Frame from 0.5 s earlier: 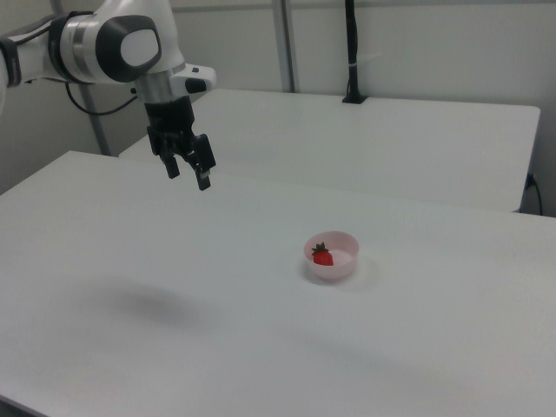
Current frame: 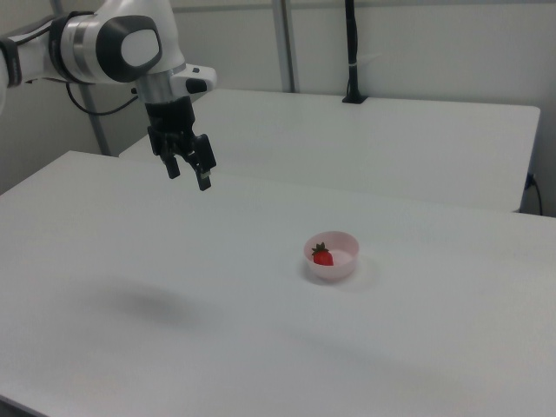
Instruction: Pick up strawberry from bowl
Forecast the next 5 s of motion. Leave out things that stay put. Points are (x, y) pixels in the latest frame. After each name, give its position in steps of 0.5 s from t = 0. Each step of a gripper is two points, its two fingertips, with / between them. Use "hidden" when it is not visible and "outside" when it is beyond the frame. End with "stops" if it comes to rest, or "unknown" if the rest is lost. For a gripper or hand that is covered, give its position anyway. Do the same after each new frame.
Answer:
gripper: (206, 188)/(178, 178) (211, 191)/(180, 182) (268, 201)/(234, 194) (329, 225)/(289, 223) (341, 237)/(300, 238) (344, 243)/(310, 245) (341, 254)/(313, 255) (342, 259)/(315, 260) (337, 260)/(325, 260) (339, 249)/(326, 250) (338, 250)/(311, 247)

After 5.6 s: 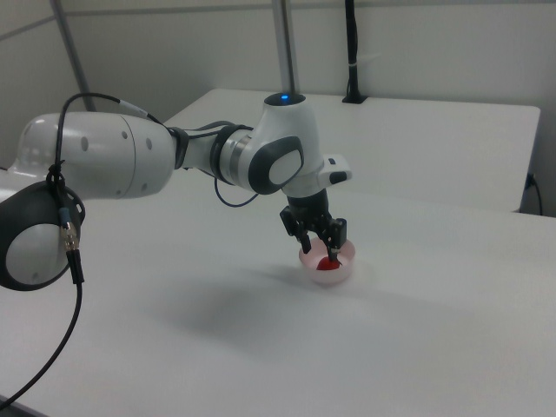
red strawberry: (329, 263) (329, 264) (328, 265) (327, 260) (326, 252) (329, 256) (371, 310) (380, 330) (382, 338) stops
gripper: (334, 259)/(310, 252) (339, 270)/(315, 263) (342, 271)/(320, 262) (337, 273)/(321, 267) (339, 254)/(324, 248) (344, 261)/(324, 258) (386, 315)/(362, 313) (404, 337)/(373, 334) (393, 284)/(348, 279) (281, 214)/(246, 206) (211, 186)/(180, 178)

